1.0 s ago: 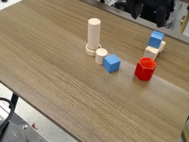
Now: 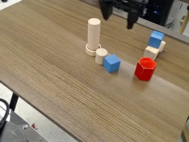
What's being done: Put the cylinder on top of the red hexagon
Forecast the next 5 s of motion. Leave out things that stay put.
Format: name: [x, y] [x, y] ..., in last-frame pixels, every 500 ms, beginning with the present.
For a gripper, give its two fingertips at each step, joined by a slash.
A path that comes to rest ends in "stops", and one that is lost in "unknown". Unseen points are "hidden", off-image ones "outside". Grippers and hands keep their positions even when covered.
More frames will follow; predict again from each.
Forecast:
tall wooden cylinder: [94, 36] [94, 36] [94, 36] [94, 35] [94, 34] [106, 17] [135, 15] [152, 27] [156, 34] [158, 38] [157, 40]
black robot gripper: [106, 20]/[129, 29] [90, 18]/[113, 26] [82, 19]/[104, 26] [83, 23]/[102, 29] [85, 26]/[100, 31] [96, 11]/[111, 16] [125, 7]/[140, 12] [142, 19]/[158, 24] [146, 26]/[162, 32] [149, 29]/[165, 36] [149, 30]/[164, 38]

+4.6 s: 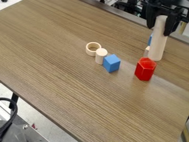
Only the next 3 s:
tall wooden cylinder: [159, 38] [157, 40] [155, 42] [154, 44] [154, 46] stops
black robot gripper: [150, 29]/[166, 36] [148, 31]/[164, 39] [147, 33]/[162, 41] [146, 35]/[160, 43] [144, 39]/[161, 50] [144, 39]/[166, 52] [147, 17]/[172, 28]

